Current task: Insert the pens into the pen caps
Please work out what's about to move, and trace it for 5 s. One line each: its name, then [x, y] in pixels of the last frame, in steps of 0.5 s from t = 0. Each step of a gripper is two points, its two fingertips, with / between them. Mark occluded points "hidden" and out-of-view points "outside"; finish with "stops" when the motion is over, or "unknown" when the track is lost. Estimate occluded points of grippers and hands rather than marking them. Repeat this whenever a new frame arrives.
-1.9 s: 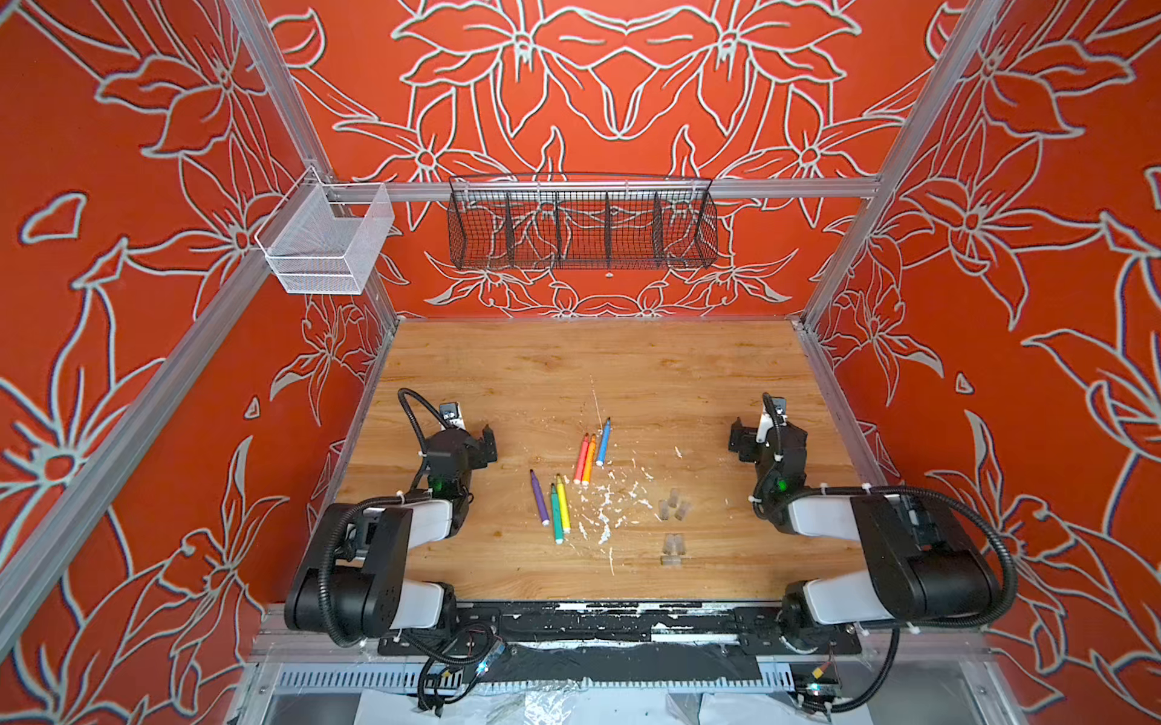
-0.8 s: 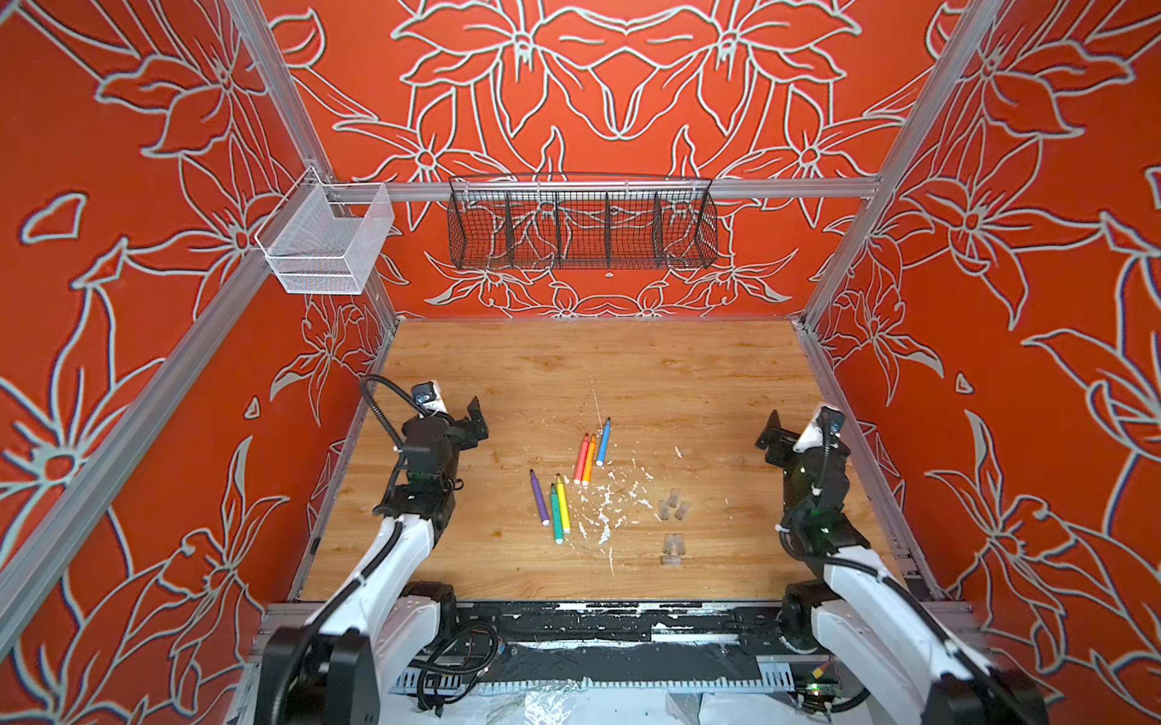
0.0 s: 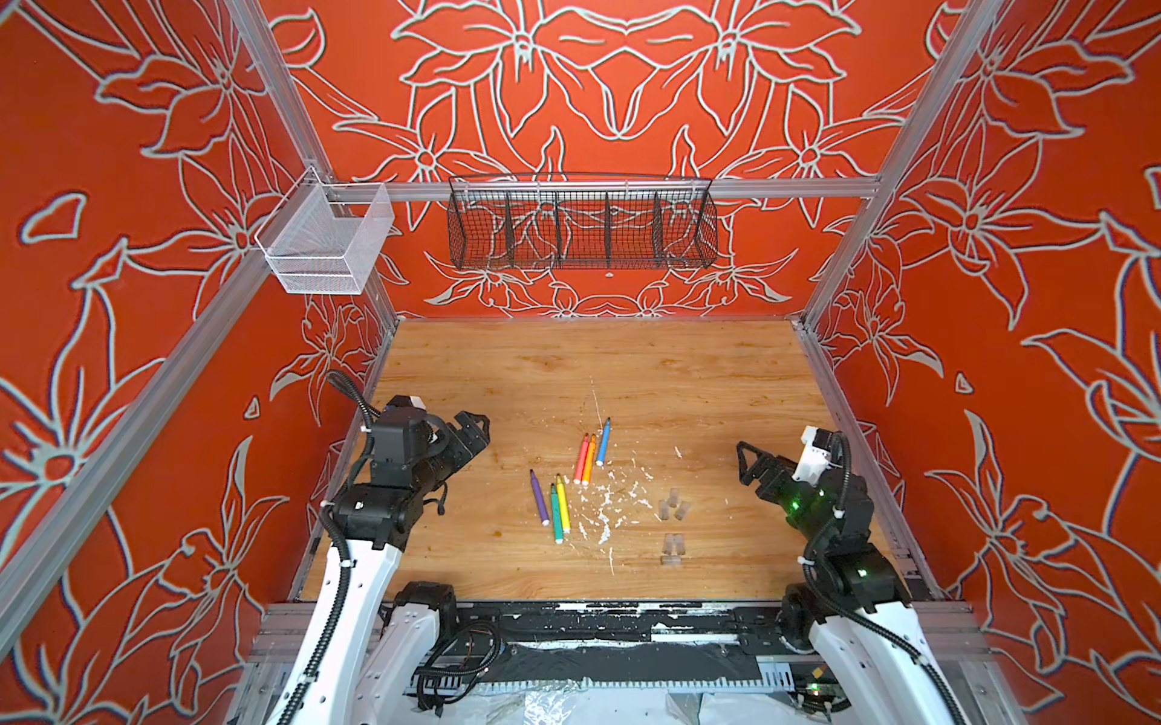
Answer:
blue pen: [604, 442] [604, 442] hidden [604, 442] [604, 442] [604, 442] [604, 442] hidden hidden [653, 453] [659, 463]
left gripper: [461, 413]/[486, 419] [515, 424]/[537, 437] [595, 455]/[619, 460] [597, 453]/[625, 456] [594, 450]/[622, 453] [595, 449]/[617, 452] [598, 449]/[611, 451] [605, 432]/[616, 434] [618, 464]/[628, 469] [639, 469]/[648, 475] [647, 476]/[654, 481]
right gripper: [740, 442]/[775, 457] [744, 455]/[776, 464] [746, 455]/[778, 464] [746, 455]/[778, 464] [746, 455]/[778, 464] [746, 455]/[778, 464] [746, 455]/[778, 464] [722, 441]/[750, 444] [684, 448]/[713, 453] [652, 458]/[672, 457] [657, 462]/[671, 455]

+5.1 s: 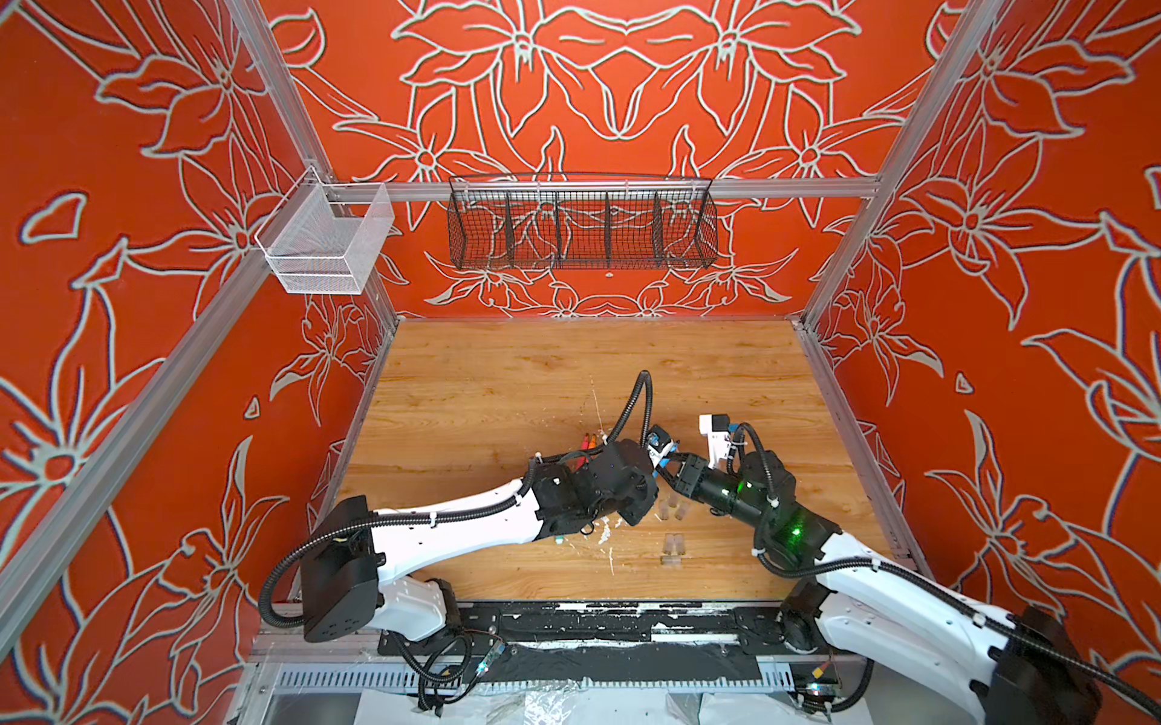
blue pen: [660, 464] [660, 466] [659, 469] [659, 471] hidden hidden [595, 460] [584, 457] [582, 457] stops
left gripper: [648, 477]/[655, 482] [648, 478]/[657, 484] [648, 478]/[657, 484] [649, 480]/[659, 486] [651, 484]/[660, 489] [608, 475]/[619, 480] [586, 477]/[597, 480] [577, 468]/[589, 471] stops
right gripper: [659, 462]/[671, 455] [659, 462]/[673, 451] [664, 460]/[675, 451] [664, 466]/[673, 459] [662, 471]/[673, 464] [678, 455]/[691, 455] [686, 497]/[700, 502] [671, 504]/[691, 511] stops

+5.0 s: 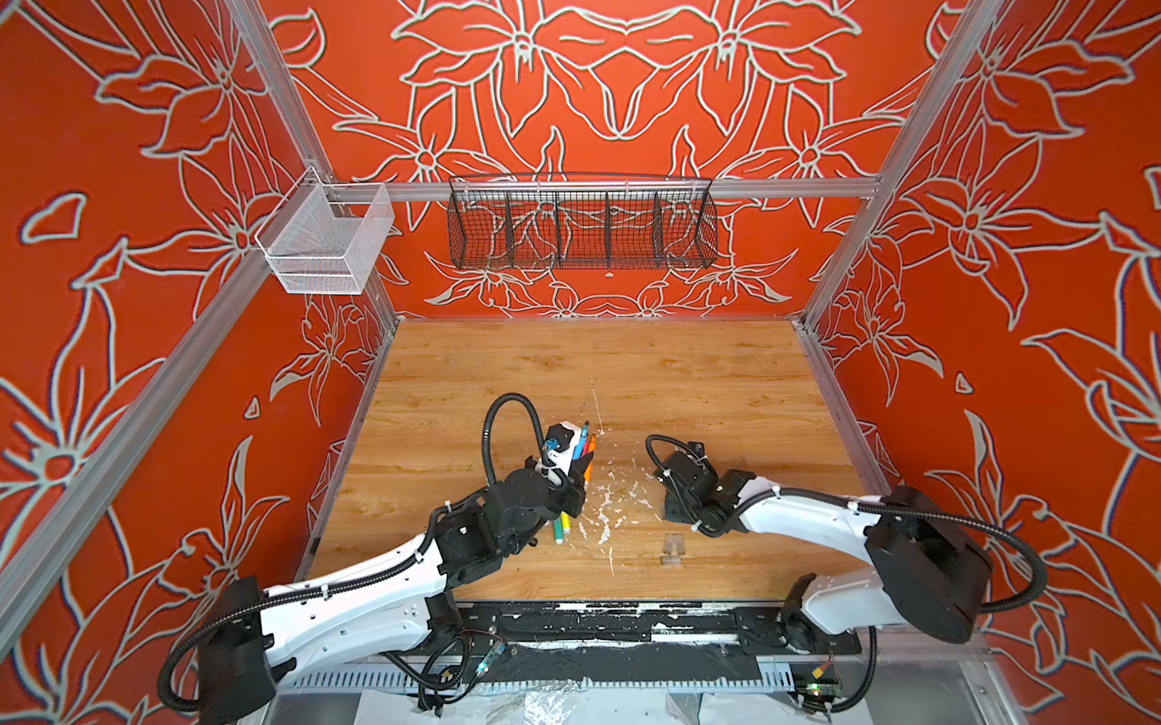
blue pen: [577, 451] [580, 459] [600, 476] [608, 480] [606, 475] [604, 471] stops
clear pen cap: hidden hidden [677, 430] [645, 436] [629, 439] [624, 439] [617, 440] [624, 437] [619, 433] [617, 436] [608, 443]
left gripper: [570, 462]/[584, 466] [573, 469]/[588, 471] [592, 483]/[606, 489] [599, 487]/[614, 494] [597, 483]/[612, 490] [595, 480]/[610, 486] stops
right gripper: [675, 507]/[686, 513] [684, 498]/[693, 504] [678, 445]/[686, 443] [644, 427]/[652, 422] [630, 430]/[637, 423] [626, 430]/[633, 422] [617, 433]/[623, 426] [624, 428]/[631, 421] [619, 424]/[624, 417] [617, 427]/[623, 420] [608, 434]/[613, 427]

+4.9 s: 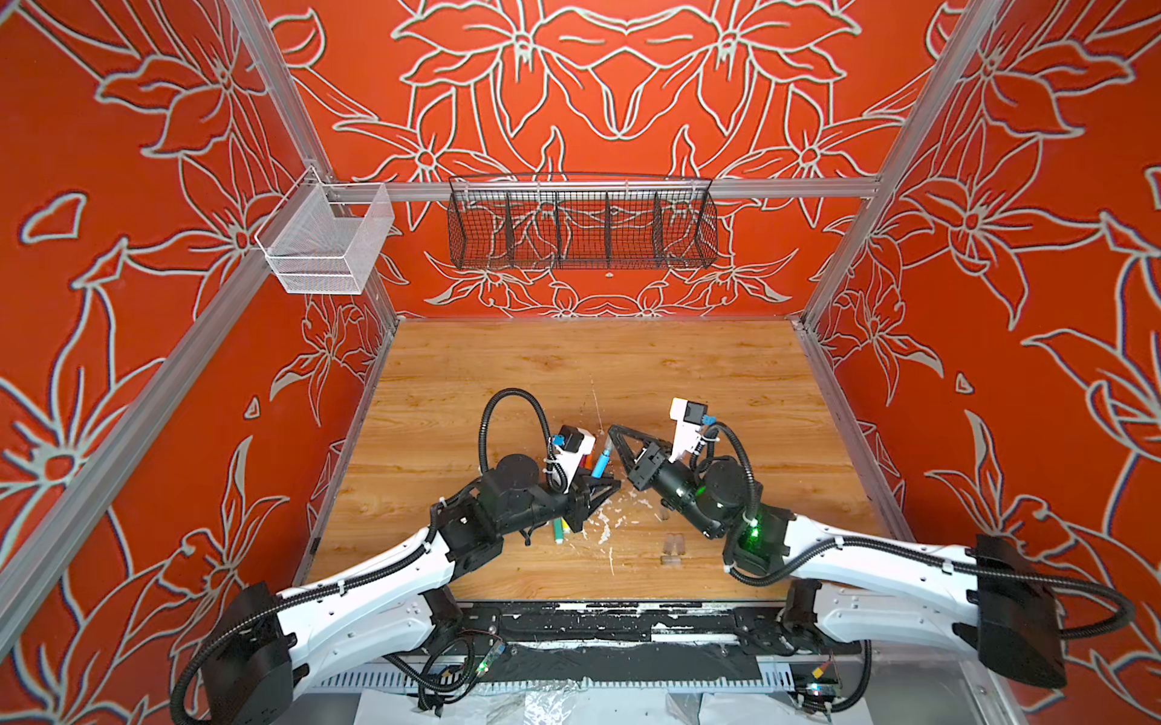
blue pen: [599, 468] [596, 474] [591, 474] [588, 474] [589, 475] [590, 477] [590, 474] [595, 460] [596, 445] [565, 405] [539, 410]
clear pen cap: [608, 442] [608, 450] [603, 450] [599, 450] [600, 451] [600, 451] [601, 449] [607, 436] [609, 421] [573, 381] [539, 388]
left gripper: [590, 477]/[604, 482] [587, 481]/[601, 487] [582, 482]/[597, 488] [579, 482]/[593, 488] [580, 483]/[594, 489] [580, 484]/[595, 489] [581, 481]/[596, 487] [586, 468]/[599, 473] [588, 453]/[600, 458] [558, 418]/[572, 420] [535, 423]/[547, 423]
right gripper: [608, 433]/[613, 426] [608, 442]/[615, 435] [602, 454]/[609, 446] [596, 459]/[604, 452] [595, 449]/[603, 442] [592, 440]/[602, 433] [589, 436]/[607, 430] [598, 421]/[611, 415] [605, 411]/[615, 404] [599, 458]/[612, 450] [663, 438]/[688, 435]

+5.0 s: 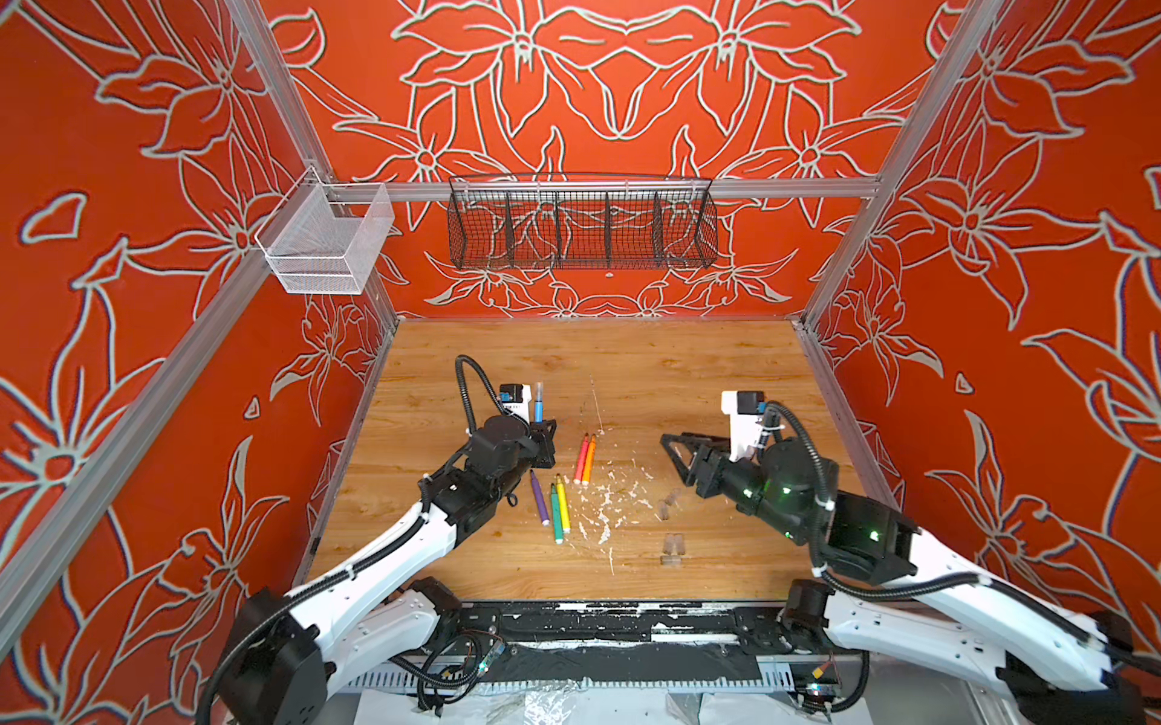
blue pen: [539, 410] hidden hidden hidden [524, 431] stops
clear pen cap: [539, 388] hidden hidden hidden hidden hidden hidden hidden [517, 413] stops
left gripper: [533, 422]/[546, 422] [551, 437]/[562, 438] [550, 446]/[561, 446] [526, 439]/[537, 437] [519, 435]/[532, 431] [508, 437]/[537, 428] [533, 450]/[562, 445] [557, 463]/[586, 463] [577, 473]/[606, 477] stops
right gripper: [660, 439]/[686, 435] [694, 429]/[723, 433] stops

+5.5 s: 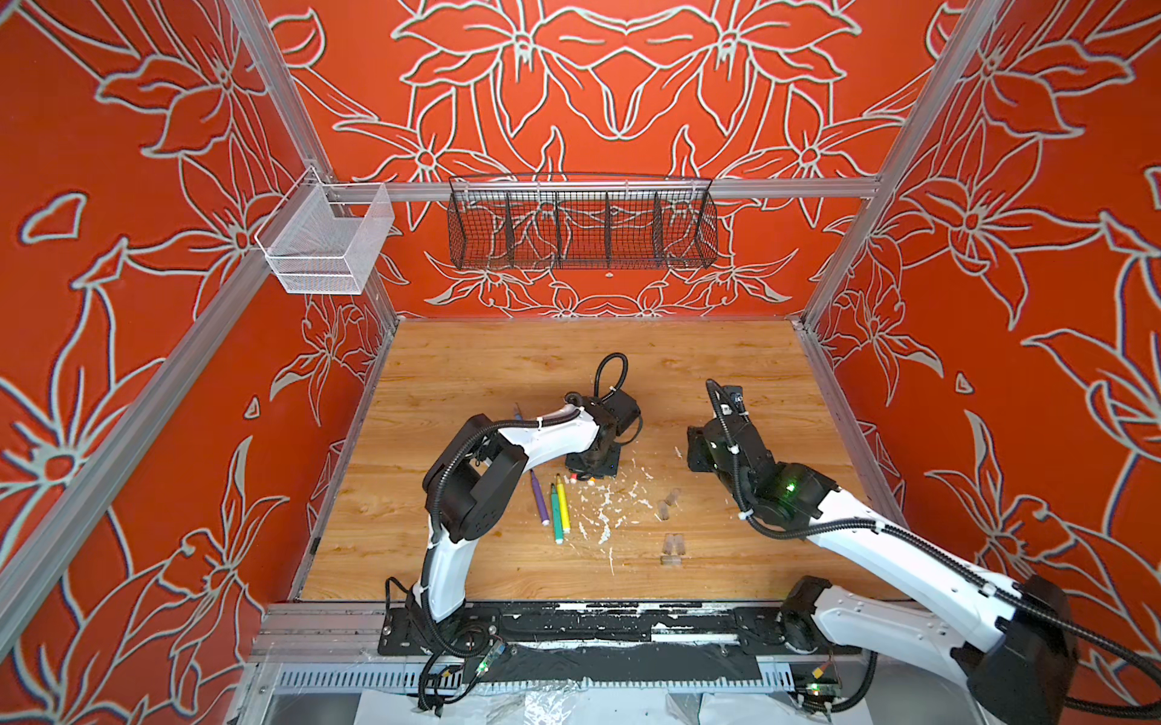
orange pen: [590, 460] hidden [610, 444] [628, 449] [629, 449] [633, 459] [633, 456] [635, 453] [637, 455] [614, 445] [600, 439]
left gripper: [582, 471]/[595, 473] [584, 477]/[595, 478] [599, 459]/[610, 462] [615, 464]/[626, 469] [617, 464]/[628, 469] [622, 471]/[633, 477] [624, 467]/[636, 472] [628, 462]/[639, 468] [628, 464]/[639, 469] [606, 455]/[618, 459] [593, 449]/[606, 453]
right gripper: [689, 430]/[722, 431] [678, 431]/[709, 433] [622, 448]/[646, 442] [620, 448]/[642, 440] [624, 448]/[644, 440] [628, 446]/[648, 439] [629, 446]/[646, 439] [633, 446]/[646, 439] [633, 449]/[646, 442] [637, 444]/[655, 439] [639, 440]/[660, 437]

